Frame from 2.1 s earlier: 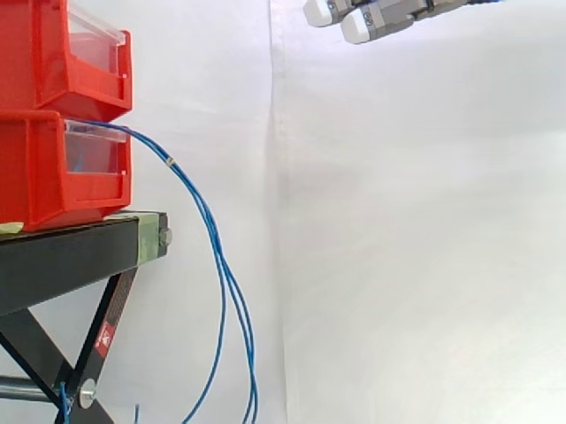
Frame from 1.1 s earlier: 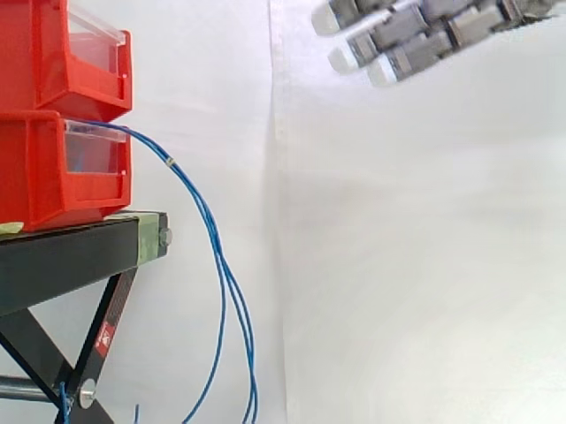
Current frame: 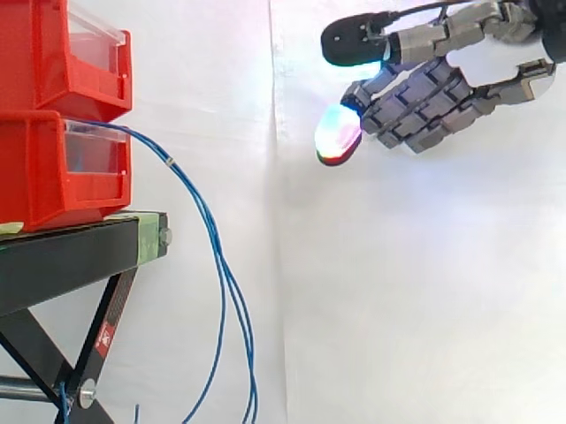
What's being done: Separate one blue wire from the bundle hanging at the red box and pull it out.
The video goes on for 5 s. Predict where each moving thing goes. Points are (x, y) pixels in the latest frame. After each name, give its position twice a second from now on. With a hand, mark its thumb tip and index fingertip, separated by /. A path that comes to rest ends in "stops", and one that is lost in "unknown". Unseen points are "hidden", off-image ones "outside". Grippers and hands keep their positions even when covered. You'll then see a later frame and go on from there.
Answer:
five-fingered robot hand: (331, 55)/(328, 152) (277, 116)/(280, 200) (216, 161)/(226, 234) (186, 153)/(200, 232) (171, 134)/(190, 211) (164, 130)/(186, 196) (162, 124)/(188, 183) (157, 104)/(187, 164) (153, 108)/(186, 165) (156, 131)/(191, 183) (128, 126)/(165, 184)

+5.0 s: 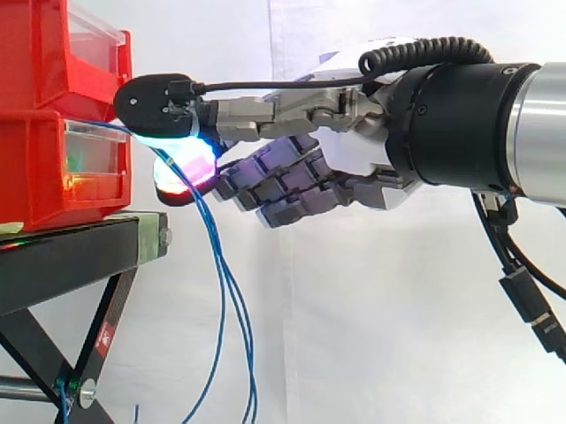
five-fingered robot hand: (127, 125)/(164, 184) (130, 140)/(168, 192) (139, 157)/(175, 203) (134, 142)/(171, 192) (129, 138)/(164, 189) (125, 138)/(158, 191) (120, 139)/(151, 192) (130, 142)/(157, 193) (142, 146)/(166, 194) (149, 136)/(172, 185) (150, 145)/(174, 191)

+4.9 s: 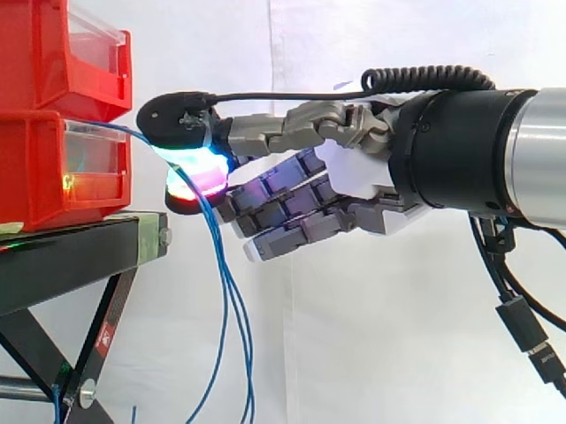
blue wire bundle: (219, 249) (219, 249) (218, 250) (212, 251) (217, 249) (222, 247) (231, 246) (230, 252) (240, 261) (273, 262) (320, 251)
five-fingered robot hand: (152, 142)/(175, 189) (140, 155)/(167, 199) (135, 143)/(155, 189) (137, 145)/(149, 188) (139, 143)/(147, 181) (141, 142)/(144, 175) (149, 137)/(147, 171) (157, 151)/(153, 185) (173, 166)/(163, 202) (178, 165)/(167, 204) (192, 153)/(180, 194)

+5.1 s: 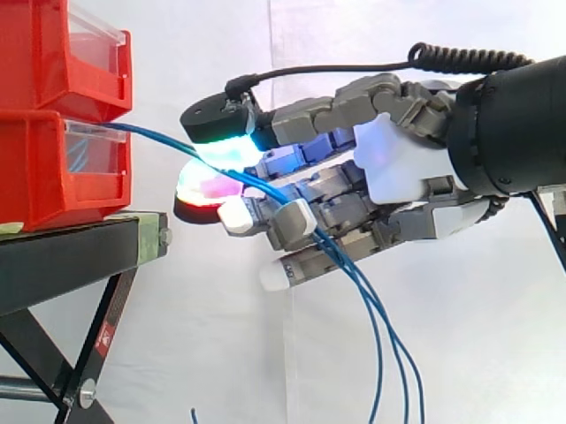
blue wire bundle: (332, 247) (354, 232) (365, 229) (383, 221) (389, 221) (401, 208) (437, 205) (462, 202) (470, 198) (473, 195) (452, 188)
five-fingered robot hand: (196, 148)/(184, 190) (208, 138)/(195, 176) (210, 131)/(198, 169) (219, 124)/(208, 161) (219, 122)/(210, 159) (221, 98)/(213, 138) (250, 95)/(242, 133) (269, 90)/(262, 125) (272, 81)/(267, 114) (271, 73)/(268, 106) (257, 55)/(255, 91)

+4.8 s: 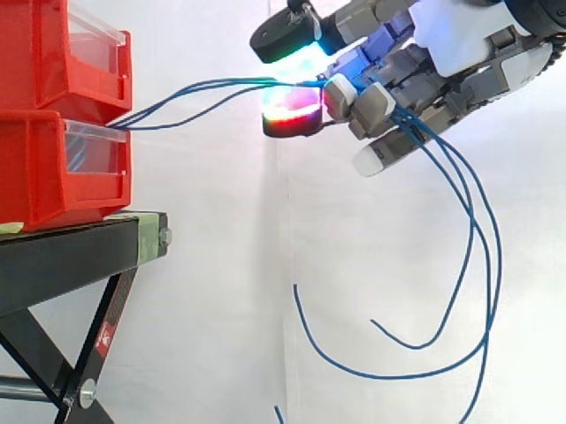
blue wire bundle: (470, 193) (426, 180) (398, 171) (394, 172) (397, 174) (408, 166) (420, 156) (431, 156) (437, 167) (433, 181) (402, 204)
five-fingered robot hand: (268, 68)/(266, 103) (241, 34)/(237, 73) (204, 7)/(195, 45) (199, 7)/(191, 47) (199, 7)/(191, 47) (197, 5)/(188, 35) (194, 1)/(185, 21) (195, 0)/(187, 24) (199, 11)/(193, 47) (201, 29)/(194, 73) (188, 42)/(172, 87)

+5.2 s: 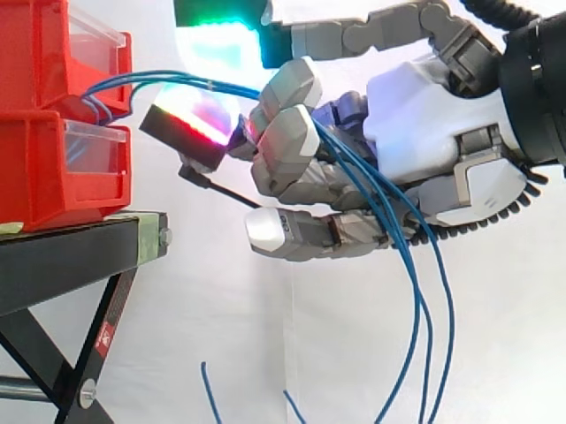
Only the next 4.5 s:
blue wire bundle: (390, 213) (389, 219) (388, 224) (387, 227) (385, 229) (392, 225) (436, 190) (480, 156) (478, 147) (465, 144)
five-fingered robot hand: (183, 48)/(164, 93) (196, 57)/(172, 105) (198, 44)/(173, 106) (200, 51)/(178, 111) (202, 64)/(183, 116) (213, 69)/(197, 114) (260, 38)/(245, 79) (307, 6)/(293, 45) (297, 0)/(284, 26) (273, 0)/(260, 12)

